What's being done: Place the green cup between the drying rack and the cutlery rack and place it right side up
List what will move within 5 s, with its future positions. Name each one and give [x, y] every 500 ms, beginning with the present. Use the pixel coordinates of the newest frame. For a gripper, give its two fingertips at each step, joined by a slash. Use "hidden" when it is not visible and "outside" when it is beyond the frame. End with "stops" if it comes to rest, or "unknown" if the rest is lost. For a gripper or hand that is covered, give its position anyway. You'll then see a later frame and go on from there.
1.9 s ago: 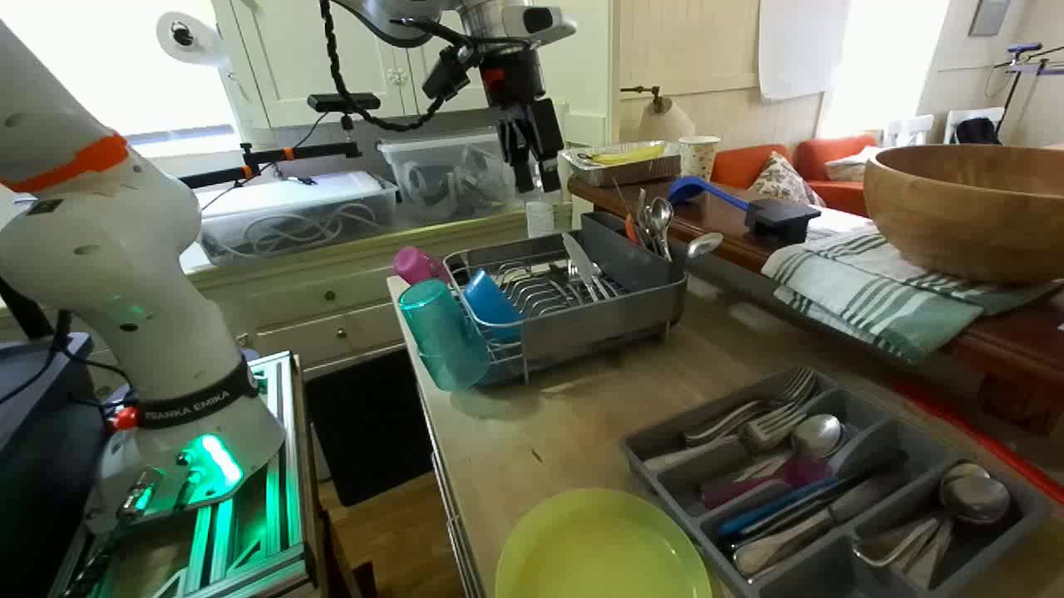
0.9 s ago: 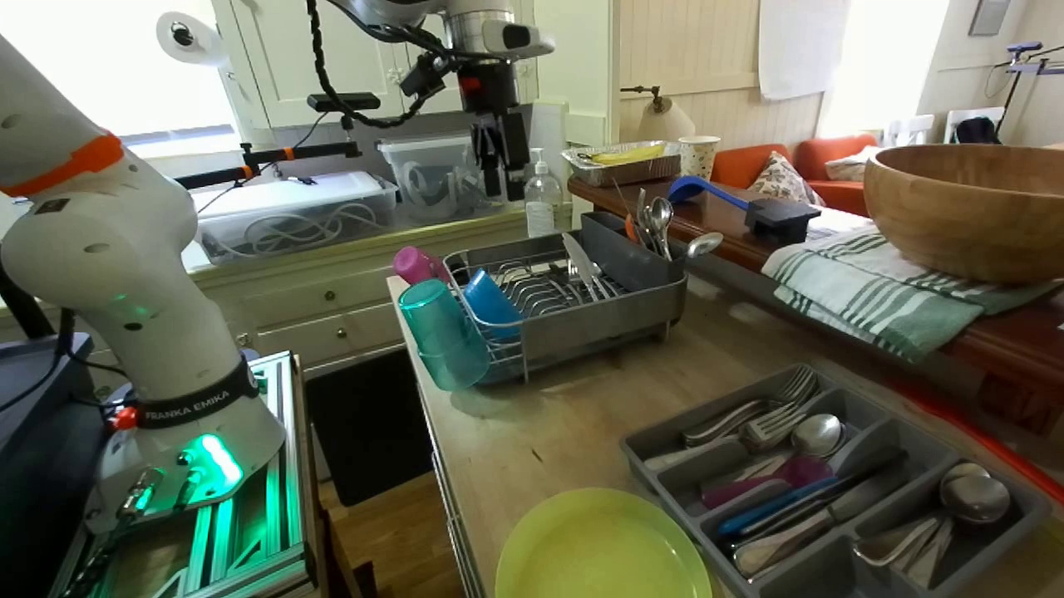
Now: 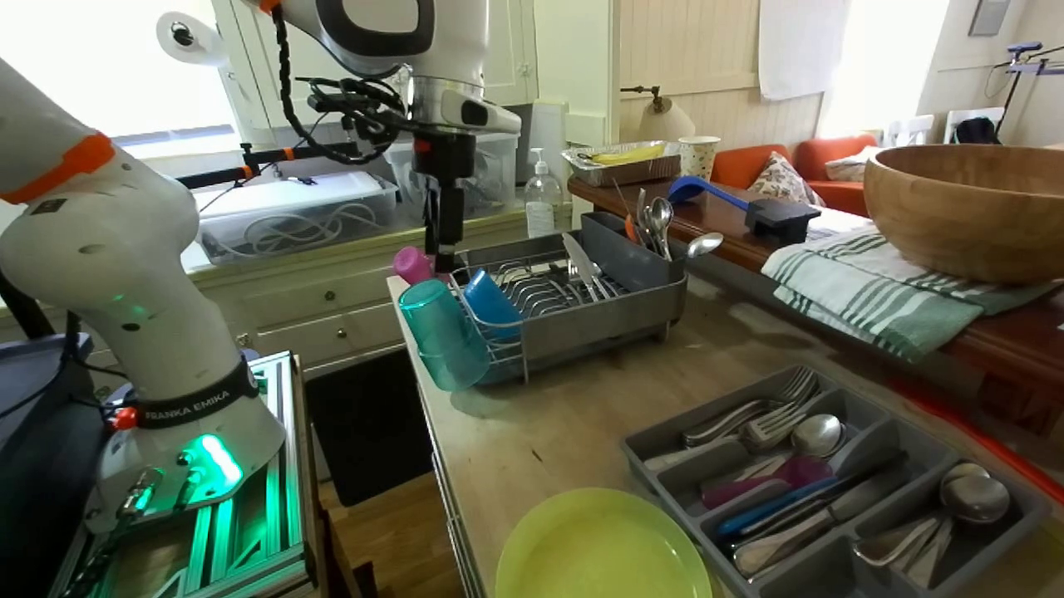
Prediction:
green translucent cup: [444, 336] [444, 336] [444, 336] [444, 335] [444, 332] [441, 326] [426, 300] [396, 269] [362, 246] [370, 246] [407, 272]
gripper: [445, 272]/[434, 256] [443, 292]/[431, 273] [443, 306]/[426, 285] [440, 316]/[425, 298] [439, 317]/[425, 298] [441, 308]/[425, 287] [424, 279]/[409, 259] [399, 244]/[385, 225] [359, 211]/[349, 195] [350, 193]/[351, 187] [384, 225]/[392, 216]

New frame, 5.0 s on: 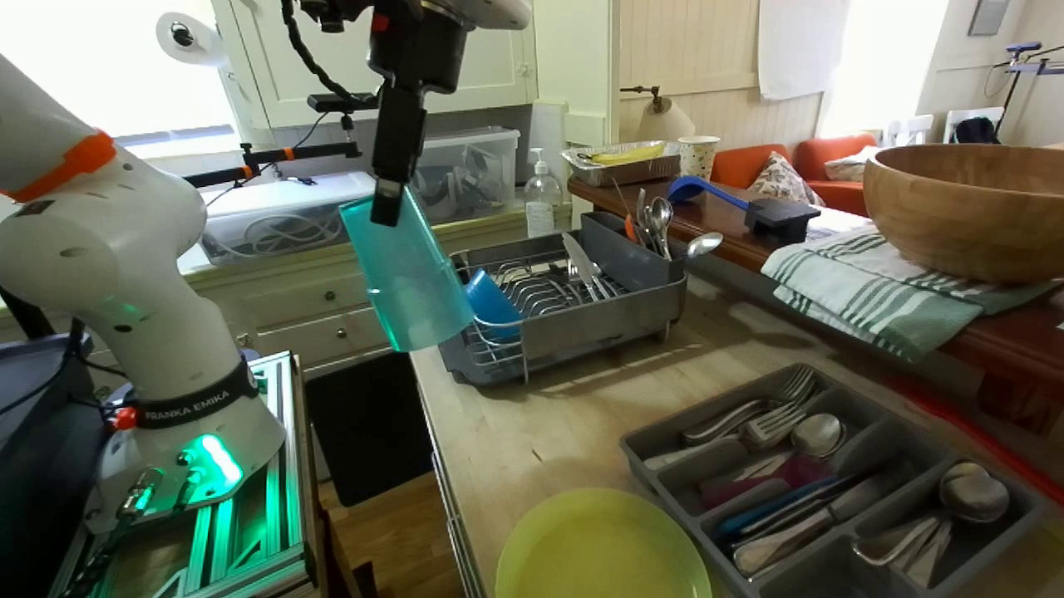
green translucent cup: [407, 272] [418, 277] [432, 287] [454, 309] [478, 341] [494, 376] [497, 411] [511, 426] [522, 427] [532, 426] [543, 429]
gripper: [384, 225]/[392, 216] [400, 235]/[408, 224] [400, 239]/[410, 227] [430, 268]/[437, 245] [471, 311]/[469, 279] [485, 358]/[481, 320] [491, 401]/[488, 357] [511, 418]/[504, 374] [528, 417]/[517, 373] [547, 417]/[533, 362] [549, 417]/[544, 359]

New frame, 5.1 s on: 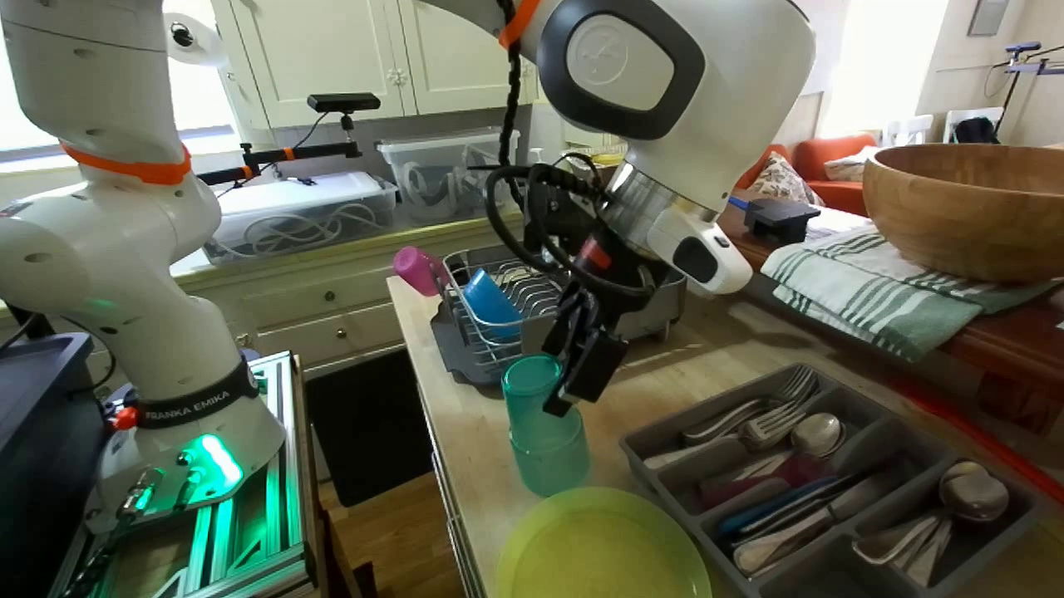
green translucent cup: [545, 429] [564, 425] [564, 425] [564, 425] [559, 422] [558, 419] [558, 418] [568, 413] [588, 394] [603, 385] [612, 381]
gripper: [551, 414]/[547, 357] [564, 402]/[574, 350] [559, 425]/[593, 375] [569, 432]/[614, 387] [559, 424]/[603, 384] [548, 417]/[586, 383] [551, 414]/[581, 386] [568, 404]/[587, 379] [593, 380]/[602, 356] [611, 370]/[614, 344] [620, 365]/[620, 339]

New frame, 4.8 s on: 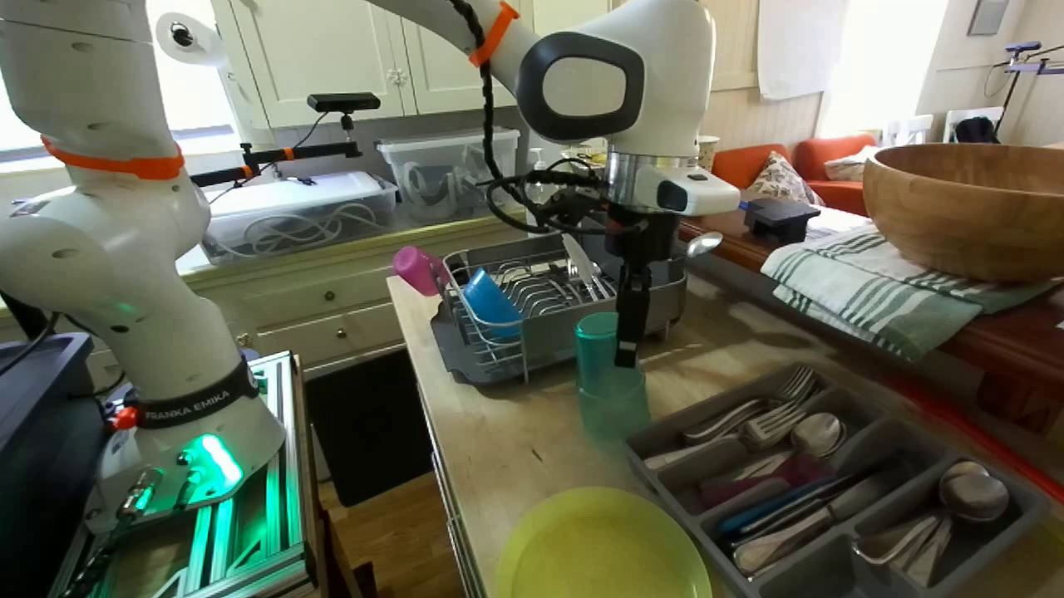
gripper: [625, 367]/[625, 341] [606, 365]/[605, 333] [591, 365]/[592, 331] [606, 362]/[609, 323] [635, 350]/[644, 304] [643, 379]/[658, 329] [640, 395]/[656, 345] [638, 402]/[655, 353] [629, 408]/[646, 361] [616, 408]/[632, 365] [613, 404]/[626, 366]

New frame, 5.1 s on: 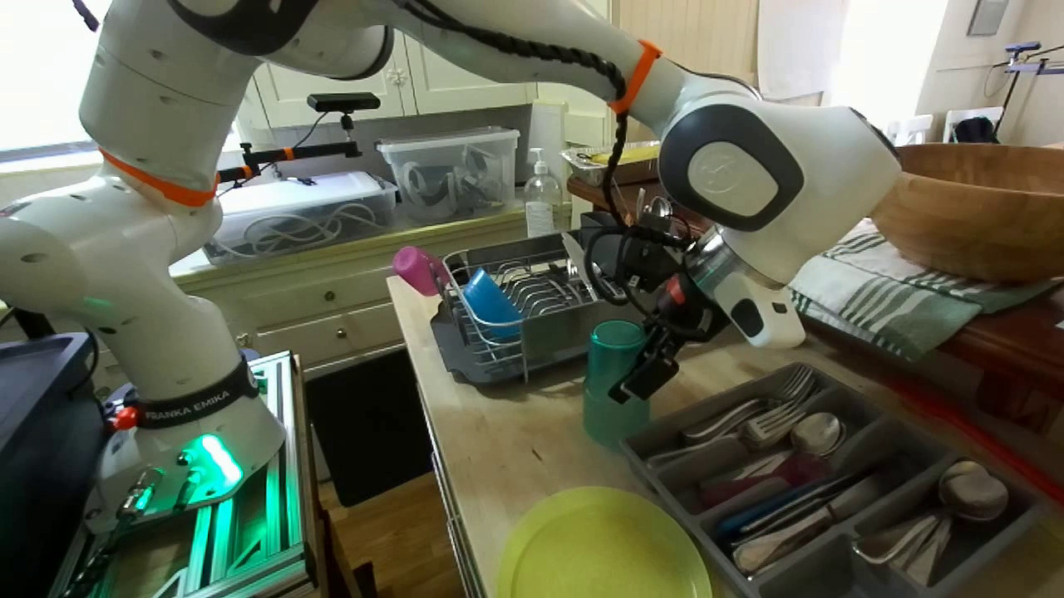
green translucent cup: [617, 385] [631, 377] [645, 368] [653, 361] [646, 359] [631, 356] [580, 372] [577, 397] [576, 395] [575, 392] [572, 385]
gripper: [615, 400]/[625, 363] [647, 386]/[642, 354] [655, 372]/[645, 341] [657, 372]/[645, 339] [651, 370]/[639, 337] [638, 368]/[624, 334] [633, 374]/[616, 333] [635, 375]/[618, 333] [637, 366]/[626, 321] [609, 354]/[611, 311] [618, 387]/[629, 345]

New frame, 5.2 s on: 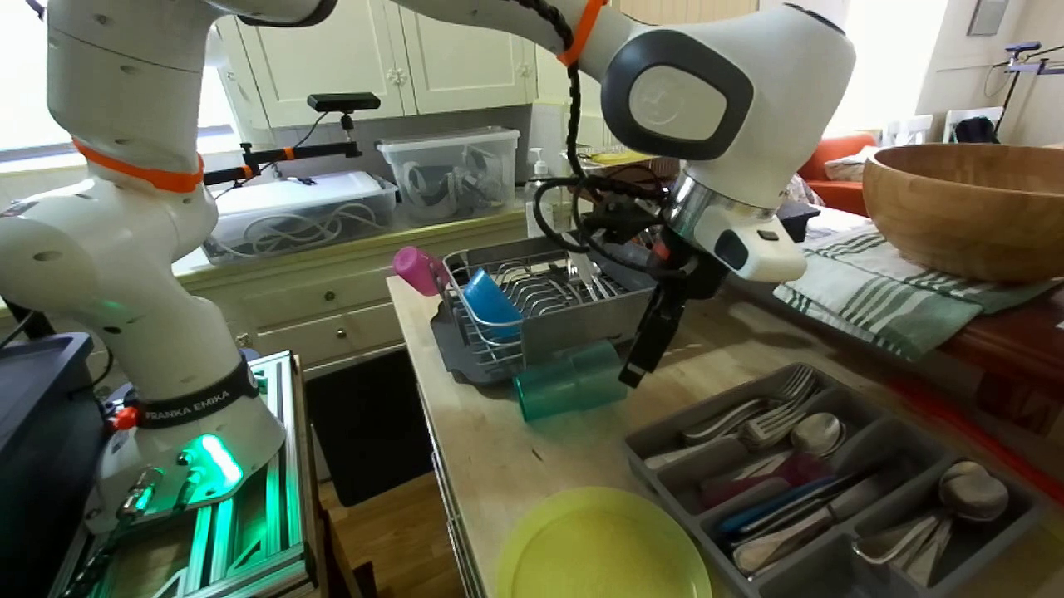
green translucent cup: [570, 382] [572, 384] [573, 388] [571, 385] [578, 372] [601, 354] [624, 334] [629, 338] [639, 346] [663, 351] [655, 355]
gripper: [627, 385]/[641, 344] [629, 382]/[646, 345] [618, 384]/[632, 350] [612, 386]/[617, 372] [615, 385]/[616, 382] [640, 354]/[641, 353] [656, 324]/[656, 323] [656, 324]/[656, 323] [661, 333]/[660, 331] [682, 331]/[682, 329] [667, 342]/[667, 339]

